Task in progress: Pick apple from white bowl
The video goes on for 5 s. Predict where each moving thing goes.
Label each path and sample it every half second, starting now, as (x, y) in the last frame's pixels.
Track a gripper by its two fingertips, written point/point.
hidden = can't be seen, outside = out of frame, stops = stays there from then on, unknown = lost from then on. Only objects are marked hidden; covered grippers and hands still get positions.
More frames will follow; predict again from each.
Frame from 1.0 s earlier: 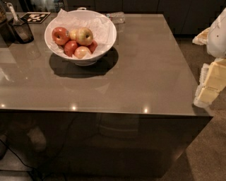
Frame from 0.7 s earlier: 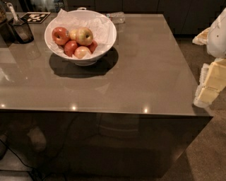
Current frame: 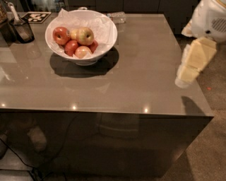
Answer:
robot gripper: (181, 85)/(183, 33) (162, 67)/(170, 22) (153, 59)/(163, 17) (132, 50)/(143, 12) (111, 42)/(122, 9) (99, 43)/(111, 12) (87, 44)/(99, 15) (74, 41)/(87, 15) (69, 40)/(84, 17) (70, 39)/(87, 20) (72, 40)/(92, 24)

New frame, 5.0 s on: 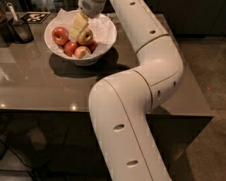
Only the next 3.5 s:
yellow-red apple: (84, 36) (84, 36) (84, 36) (84, 36) (84, 36) (82, 32) (78, 24) (76, 18)
robot gripper: (72, 40)/(92, 24) (72, 43)/(94, 28) (72, 46)/(95, 31) (73, 44)/(93, 32) (74, 43)/(91, 32) (73, 39)/(88, 29) (69, 30)/(84, 20) (66, 24)/(82, 15)

